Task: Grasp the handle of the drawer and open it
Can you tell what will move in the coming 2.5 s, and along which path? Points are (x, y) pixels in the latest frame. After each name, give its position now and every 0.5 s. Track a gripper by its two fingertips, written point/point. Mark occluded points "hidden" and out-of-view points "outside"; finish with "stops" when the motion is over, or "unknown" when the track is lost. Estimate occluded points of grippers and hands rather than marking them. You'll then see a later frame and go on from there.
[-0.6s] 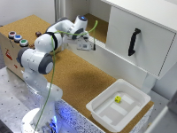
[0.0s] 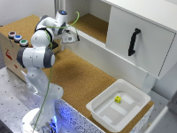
wooden drawer with black handle: (45, 52) (45, 52) (45, 52) (47, 53) (48, 54) (48, 55)
gripper: (62, 41)/(53, 42) (52, 40)/(44, 43) (50, 43)/(44, 44) (49, 45)/(49, 45) (52, 47)/(52, 47) (55, 49)/(55, 49)

